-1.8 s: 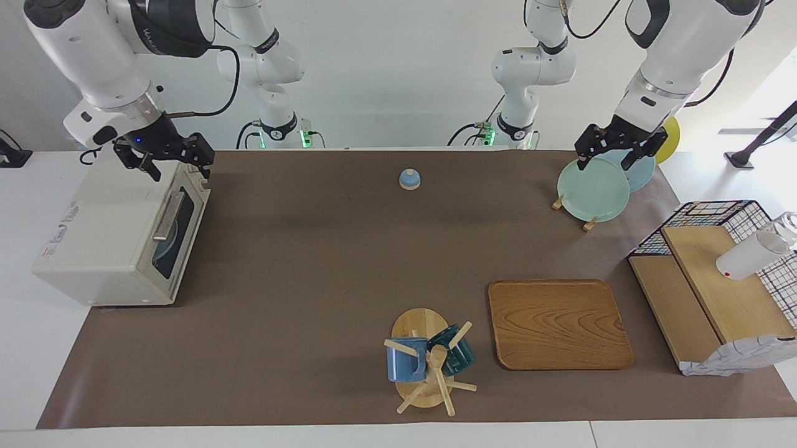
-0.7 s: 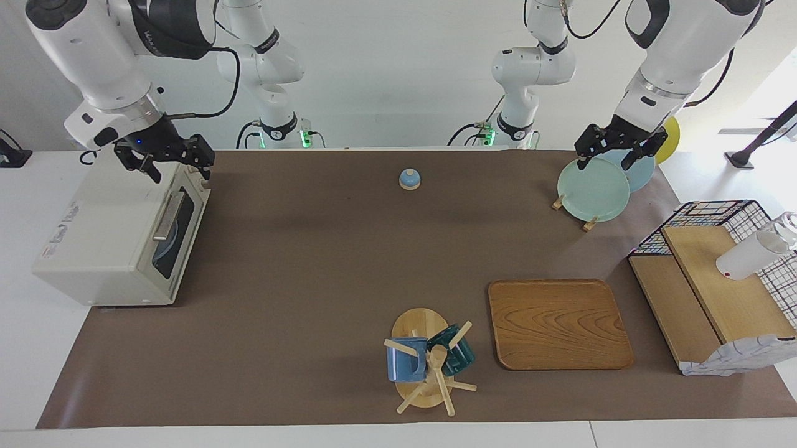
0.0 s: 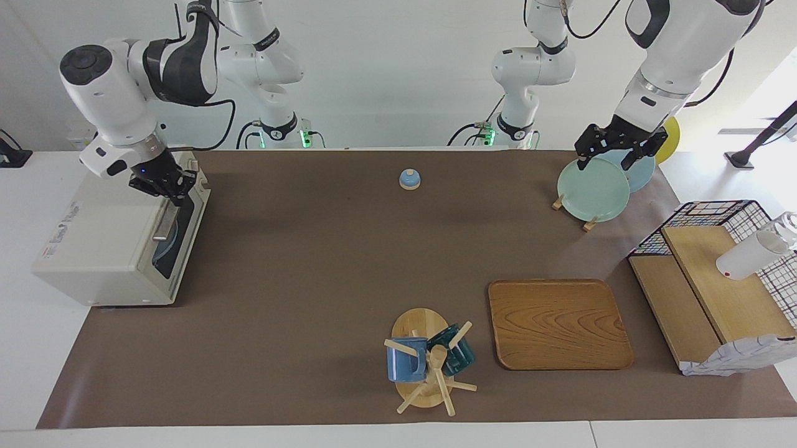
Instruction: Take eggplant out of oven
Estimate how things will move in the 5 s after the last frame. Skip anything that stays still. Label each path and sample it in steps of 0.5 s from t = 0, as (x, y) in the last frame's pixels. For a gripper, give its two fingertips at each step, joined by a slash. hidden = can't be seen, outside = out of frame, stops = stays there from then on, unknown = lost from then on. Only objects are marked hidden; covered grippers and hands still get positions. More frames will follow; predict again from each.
toaster oven door: (177, 234) (177, 234) (177, 234) (180, 233) (196, 239) (213, 247) (217, 250) stops
dark purple eggplant: hidden hidden hidden hidden hidden (157, 239) (168, 238) (173, 238) stops
robot's right gripper: (178, 203)/(179, 203) (171, 207)/(171, 207) (171, 208)/(171, 208) (174, 210)/(174, 210) (217, 230)/(218, 230) (245, 253)/(245, 253) (255, 258)/(255, 258) (263, 250)/(270, 249) (227, 238)/(242, 237) (210, 236)/(226, 235) (209, 242)/(222, 241)

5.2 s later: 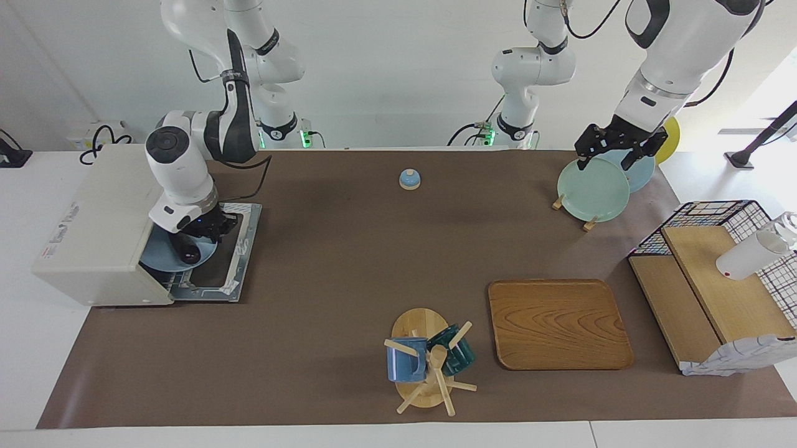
light blue plate: (178, 240) (192, 253) (304, 245) (368, 247) (395, 248) (407, 248) stops
dark purple eggplant: (179, 241) (201, 241) (282, 250) (339, 250) (367, 246) (382, 242) stops
robot's left gripper: (583, 166)/(624, 166) (583, 166)/(624, 166) (583, 166)/(624, 166) (583, 166)/(624, 166) (585, 167)/(626, 166) (590, 167)/(631, 166) (591, 168)/(630, 165) (591, 173)/(626, 164) (540, 190)/(562, 170) (461, 220)/(472, 194) (408, 246)/(415, 219)
robot's right gripper: (214, 241)/(218, 240) (238, 239)/(239, 239) (343, 234)/(344, 233) (418, 241)/(418, 241) (430, 240)/(431, 240) (437, 247)/(443, 247) (430, 247)/(452, 244) (387, 236)/(397, 234) (302, 251)/(303, 251) (262, 261)/(263, 261) (254, 261)/(255, 261)

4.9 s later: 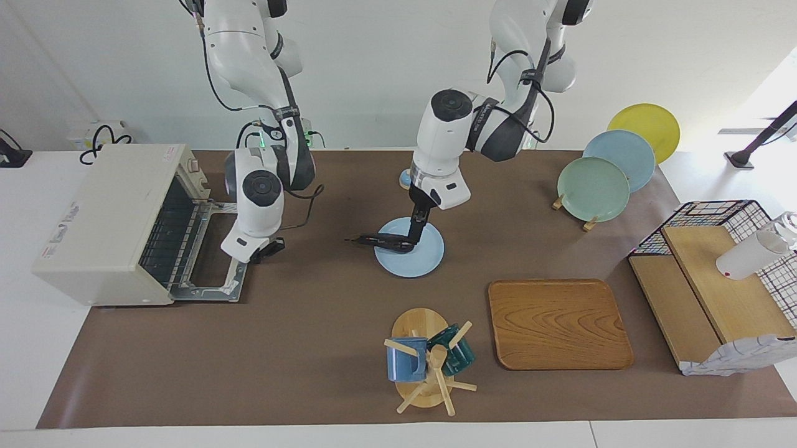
toaster oven door: (218, 251) (212, 247) (202, 241) (189, 235) (178, 234) stops
dark purple eggplant: (384, 241) (384, 241) (384, 241) (384, 241) (384, 241) (384, 241) (384, 241) (384, 241) (385, 243) (423, 245) (506, 252)
robot's left gripper: (411, 245)/(418, 218) (397, 259)/(398, 232) (396, 261)/(396, 233) (397, 261)/(397, 233) (397, 261)/(397, 233) (397, 263)/(397, 235) (398, 264)/(398, 236) (398, 262)/(398, 235) (398, 258)/(398, 244) (433, 253)/(435, 238) (513, 268)/(524, 257)
robot's right gripper: (255, 261)/(255, 261) (248, 253)/(248, 253) (226, 238)/(226, 237) (201, 228)/(202, 227) (173, 217)/(181, 215) (146, 194)/(190, 184) (159, 187)/(204, 177) (167, 185)/(211, 179) (165, 184)/(209, 180) (159, 184)/(202, 180) (154, 182)/(196, 180)

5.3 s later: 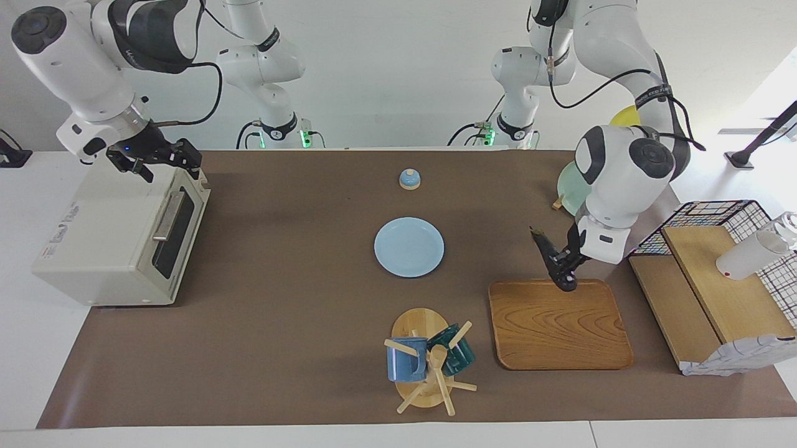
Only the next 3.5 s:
dark purple eggplant: (554, 263) (553, 300) (558, 306) (557, 306) (537, 305) (506, 299) stops
robot's left gripper: (555, 277)/(569, 270) (550, 314)/(566, 311) (555, 320)/(572, 317) (551, 320)/(580, 316) (564, 307)/(600, 301) (589, 225)/(629, 219) (589, 162)/(629, 155) (580, 167)/(619, 162)

